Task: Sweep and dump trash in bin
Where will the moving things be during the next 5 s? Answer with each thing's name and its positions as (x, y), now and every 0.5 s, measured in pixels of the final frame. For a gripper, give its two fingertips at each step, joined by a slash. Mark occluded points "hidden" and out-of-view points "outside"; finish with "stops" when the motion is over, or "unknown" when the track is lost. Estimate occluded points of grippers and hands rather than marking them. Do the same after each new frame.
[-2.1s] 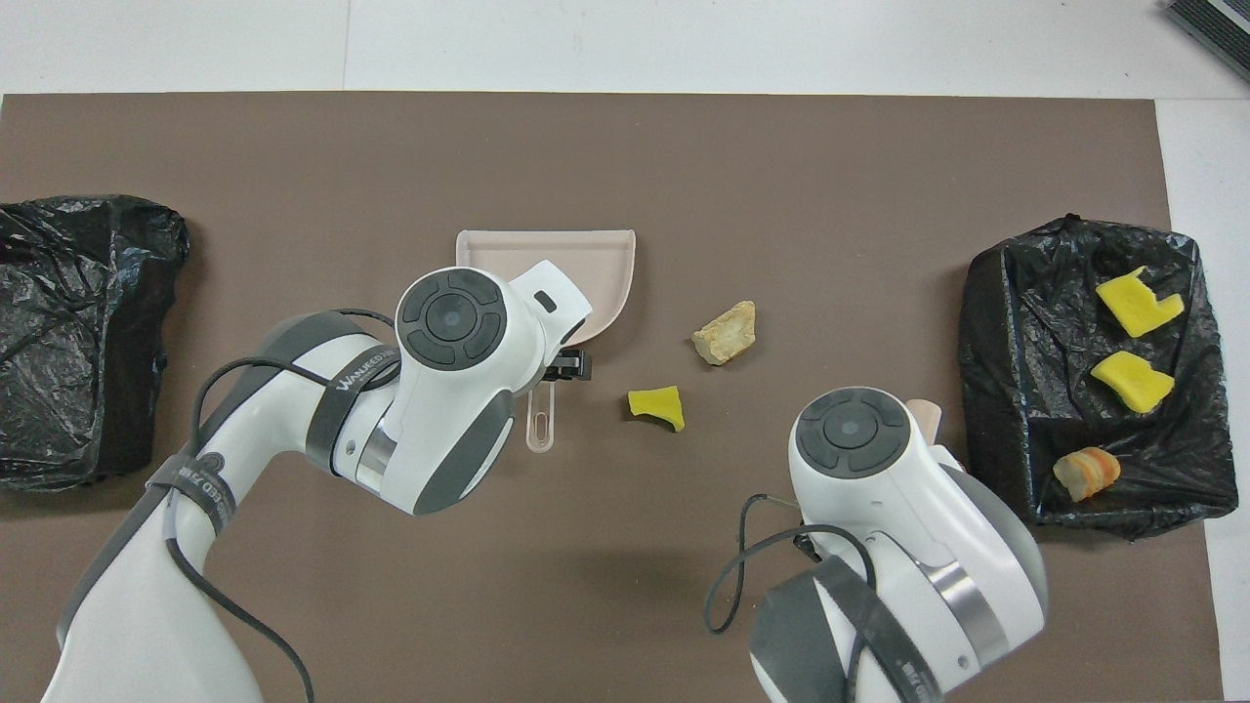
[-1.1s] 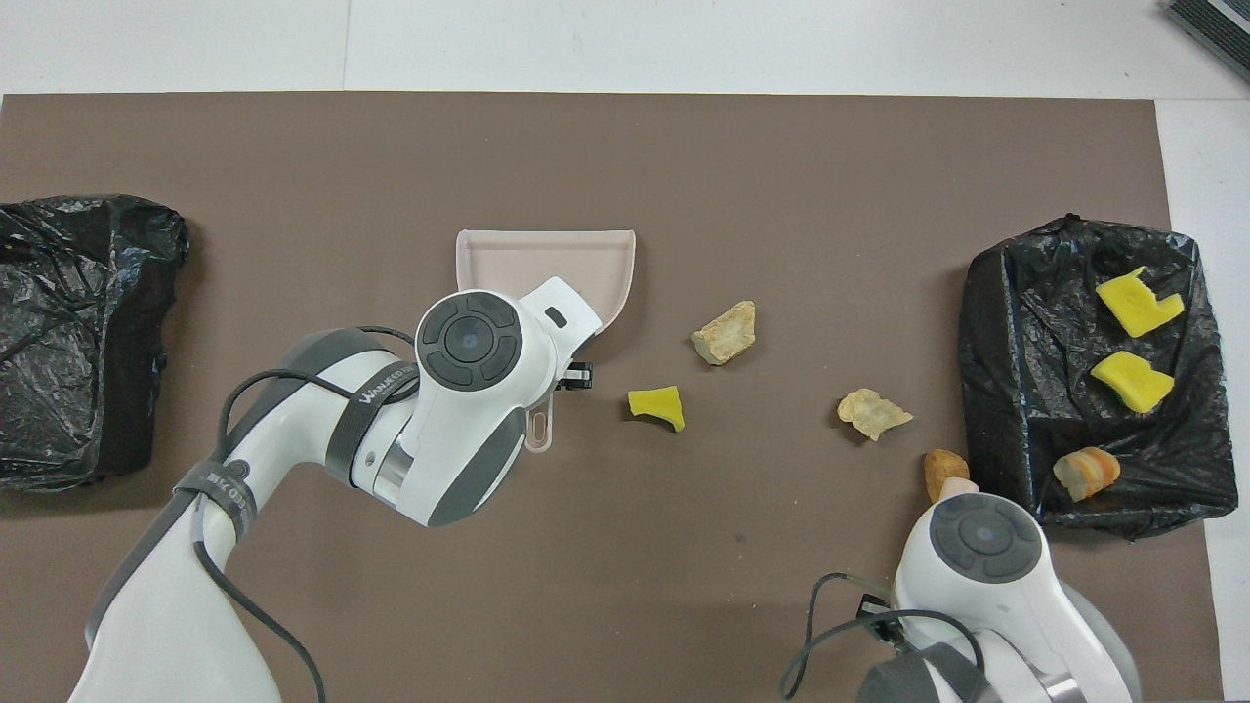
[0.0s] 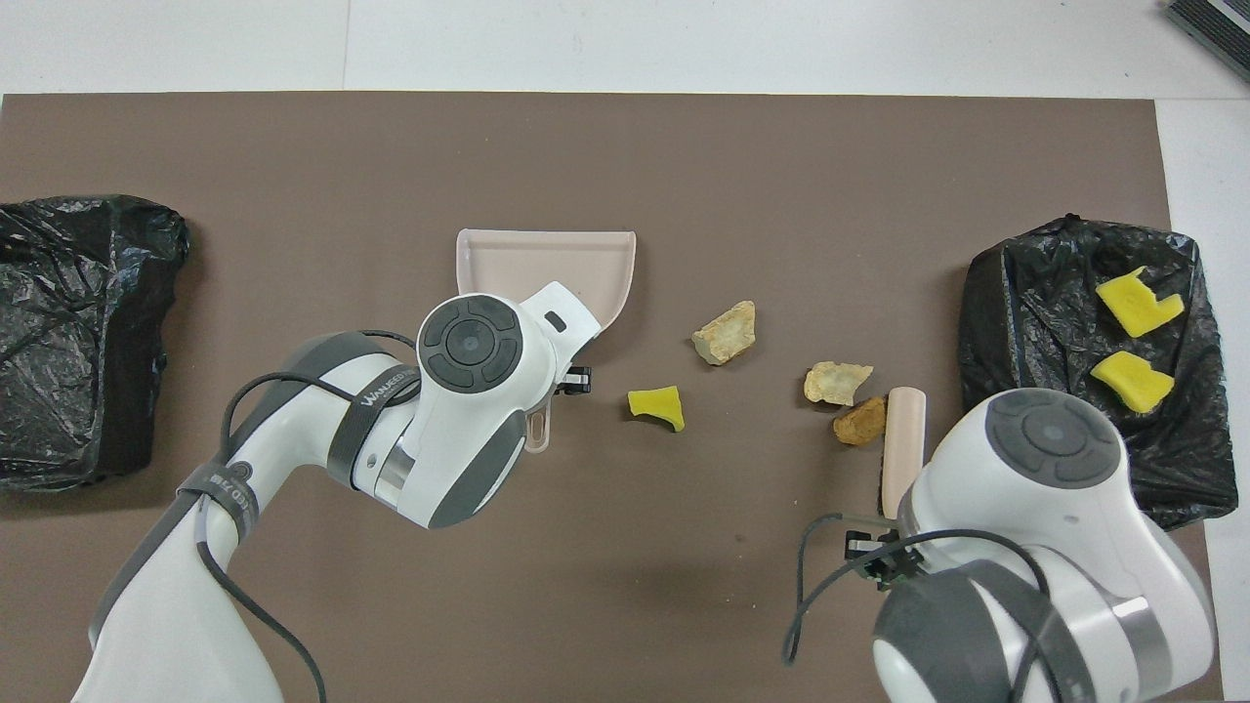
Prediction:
beige dustpan: (545, 307) (549, 301) (527, 287) (519, 303) (519, 329) (496, 354) (498, 381) (507, 405) stops
beige hand brush: (896, 504) (964, 487) (916, 462) (868, 452) (859, 446) (874, 452) (843, 451) (790, 450) (697, 459) (618, 466) (625, 442)
yellow sponge scrap: (656, 406) (656, 406) (656, 406) (656, 406) (656, 406) (656, 406) (656, 406) (656, 406) (613, 416) (553, 424) (486, 405)
tan bread wedge: (725, 332) (725, 332) (725, 332) (725, 332) (725, 332) (725, 332) (725, 332) (722, 332) (700, 333) (680, 334) (680, 334)
pale ragged bread piece: (836, 383) (836, 383) (825, 383) (796, 383) (777, 378) (777, 380) (767, 379) (740, 377) (656, 381) (580, 386) (556, 390)
brown nugget: (863, 420) (863, 420) (848, 423) (816, 428) (806, 431) (807, 432) (789, 432) (753, 432) (665, 436) (582, 443) (532, 451)
robot's left gripper: (555, 384)/(519, 383) (544, 382)/(520, 379) (486, 362)/(465, 352) (452, 365)/(436, 348) (434, 371)/(425, 349) (397, 373)/(394, 349) (392, 413)/(388, 389) (415, 445)/(409, 422) stops
robot's right gripper: (909, 585)/(883, 580) (982, 556)/(959, 553) (935, 524)/(913, 525) (895, 517)/(874, 519) (890, 516)/(868, 518) (897, 521)/(876, 521) (862, 518)/(841, 516) (801, 516)/(780, 515) (733, 521)/(712, 521) (613, 543)/(592, 541) (624, 520)/(602, 515)

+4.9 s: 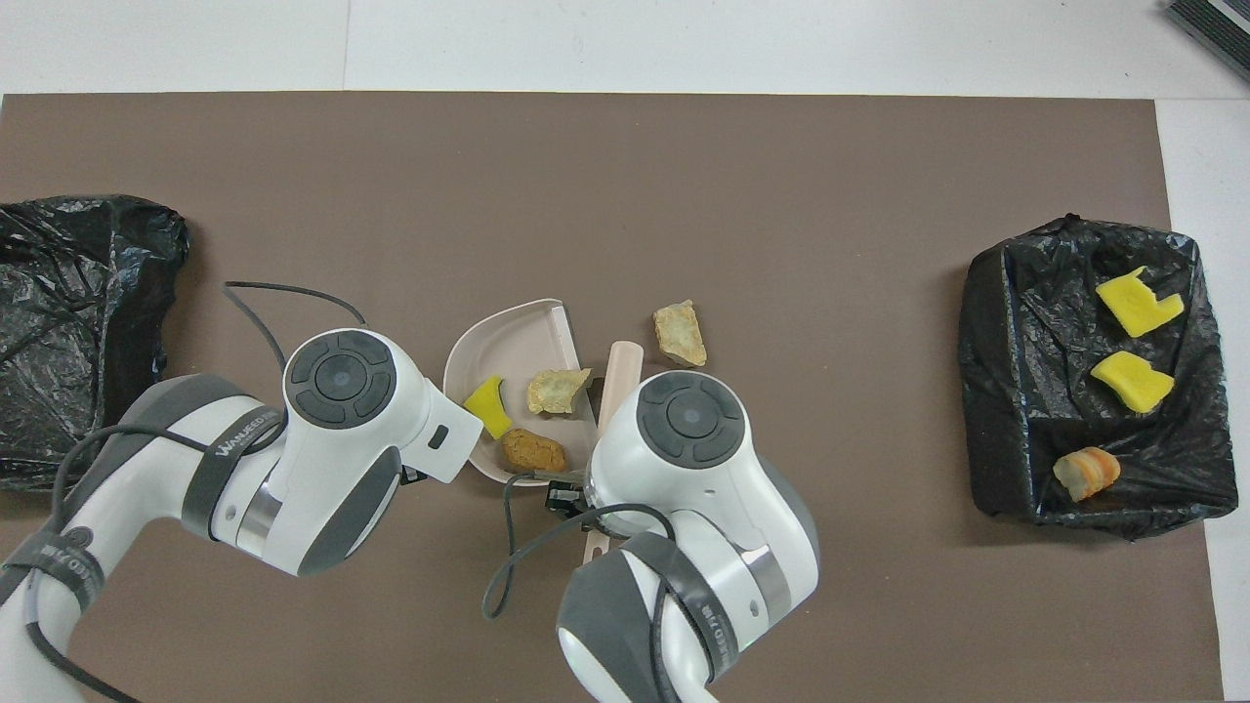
beige dustpan: (504, 400) (498, 395) (498, 394) (498, 394) (497, 392) (492, 388) (426, 360) (340, 326) (180, 321) (55, 314) (7, 314)
beige hand brush: (609, 451) (725, 384) (707, 391) (609, 429) (619, 425) (650, 447) (626, 502) (592, 561) (602, 576) stops
yellow sponge scrap: (486, 406) (482, 400) (480, 401) (476, 402) (475, 399) (470, 395) (402, 364) (315, 326) (156, 318) hidden hidden
tan bread wedge: (680, 334) (680, 334) (639, 347) (560, 378) (530, 393) (525, 389) (459, 365) (373, 336) (216, 330) (79, 325) (21, 321)
pale ragged bread piece: (557, 391) (553, 385) (540, 390) (511, 401) (493, 403) (485, 399) (416, 370) (328, 334) (167, 327) (43, 322) hidden
brown nugget: (533, 451) (525, 447) (525, 447) (526, 449) (526, 450) (519, 446) (446, 422) (352, 392) (196, 391) (67, 391) hidden
robot's left gripper: (412, 437)/(406, 414) (408, 433)/(402, 410) (408, 432)/(402, 410) (408, 431)/(401, 408) (408, 429)/(401, 407) (405, 426)/(399, 404) (337, 380)/(336, 356) (216, 328)/(218, 302) (35, 314)/(38, 286) outside outside
robot's right gripper: (611, 525)/(590, 521) (740, 456)/(717, 455) (747, 440)/(727, 443) (617, 504)/(597, 508) (633, 484)/(613, 486) (690, 509)/(667, 510) (638, 607)/(614, 609) (605, 641)/(584, 642) (641, 638)/(574, 639) (708, 575)/(615, 581) (858, 471)/(755, 488)

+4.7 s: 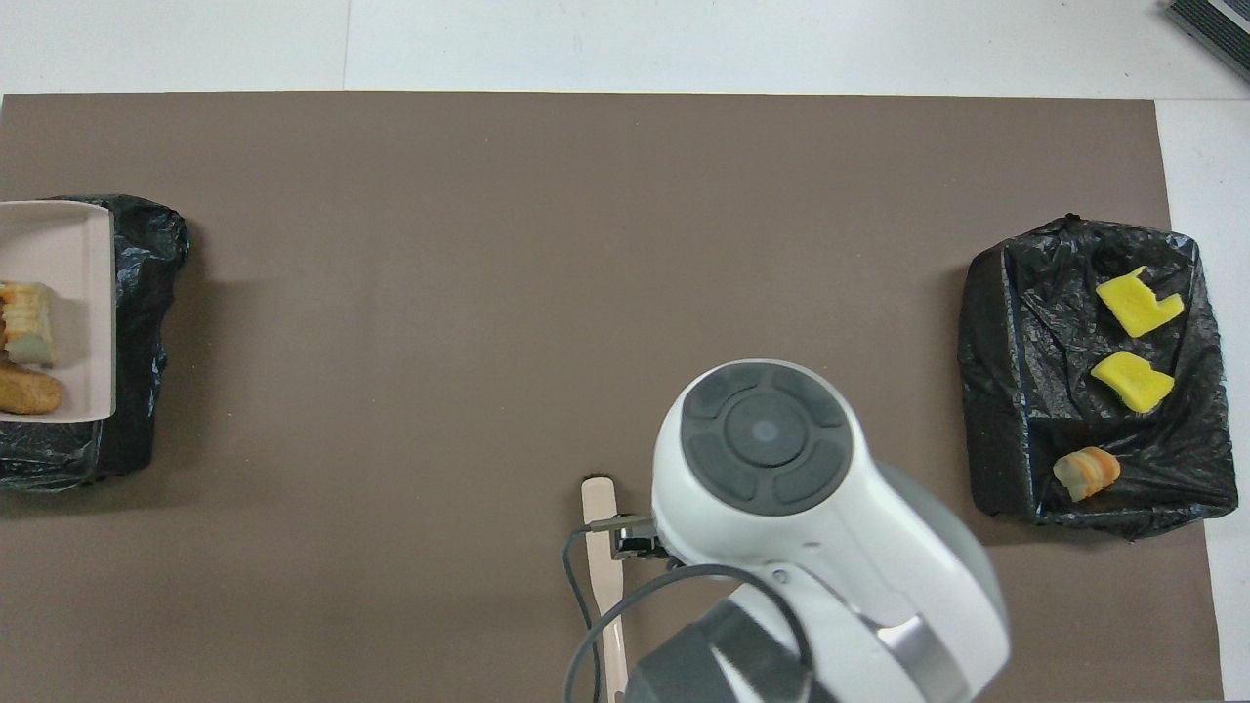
tan bread wedge: (27, 322) (16, 320) (80, 324) stops
brown nugget: (19, 391) hidden hidden (47, 387) stops
robot's right gripper: (751, 536)/(654, 545) (979, 410)/(874, 436) (1171, 355)/(1059, 381) outside/(1176, 364) (1240, 346)/(1128, 348) (1238, 352)/(1126, 353) (1233, 352)/(1122, 353) (1237, 352)/(1126, 352) (1220, 350)/(1108, 354) stops

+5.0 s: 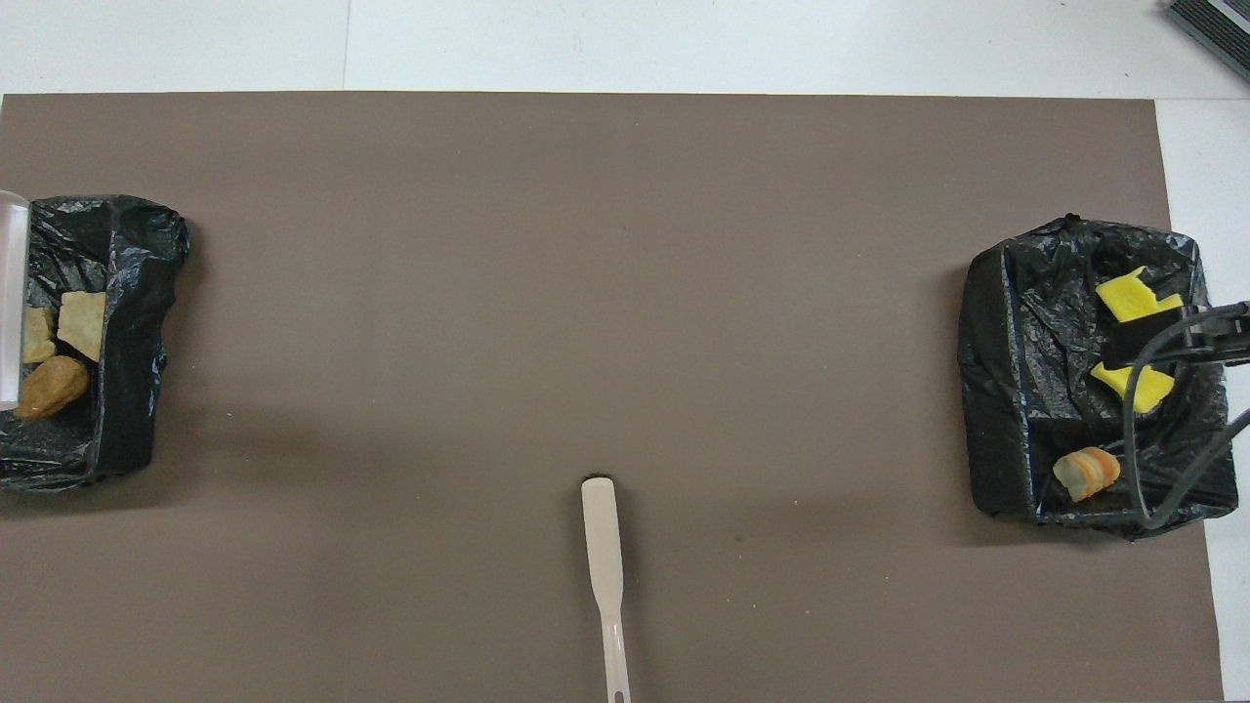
beige dustpan: (4, 301) (42, 282) (134, 274) (238, 262) (363, 264) (473, 267) (544, 268) (591, 276) (608, 269) (593, 266) (576, 261)
robot's left gripper: outside outside outside (160, 339)/(137, 320) (321, 354)/(295, 343) (451, 362)/(425, 356) (541, 354)/(516, 352) (593, 362)/(569, 361) (618, 353)/(594, 353) (602, 347)/(579, 347) (587, 339)/(563, 340)

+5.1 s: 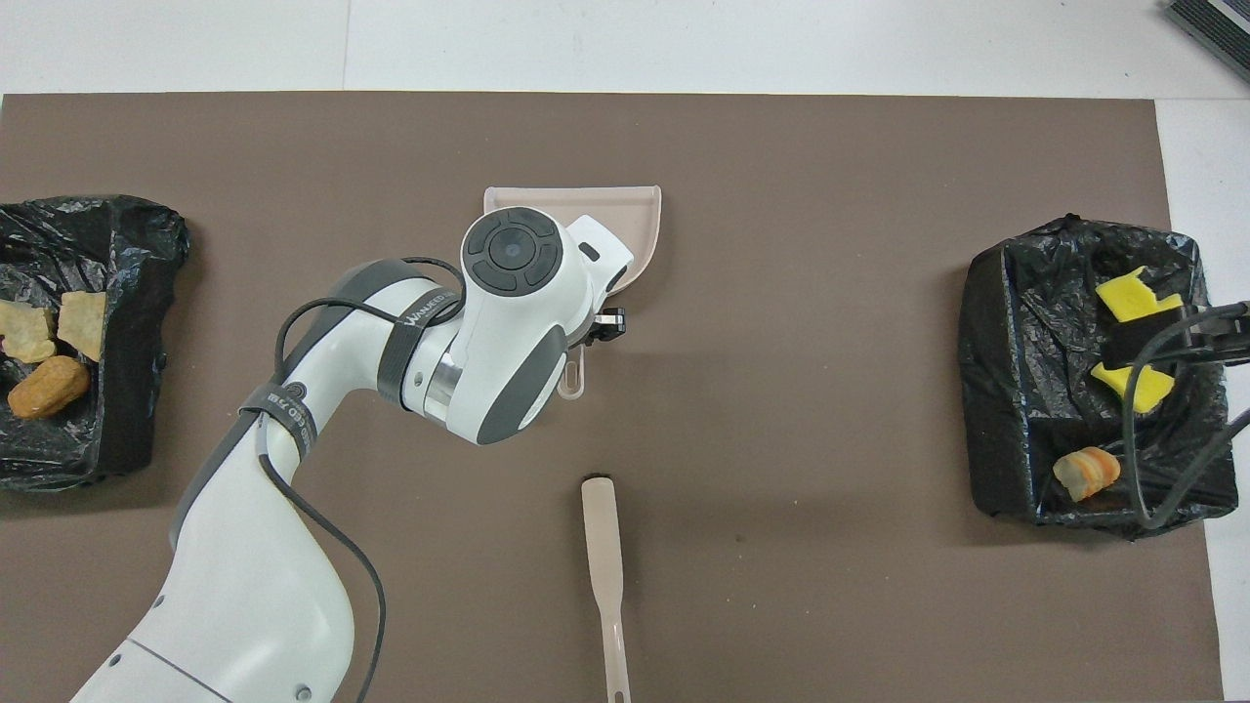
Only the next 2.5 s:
robot's left gripper: (586, 335)/(556, 337) (569, 304)/(496, 312) (409, 264)/(319, 274) (271, 319)/(167, 316) (204, 352)/(92, 349) (184, 349)/(73, 349)

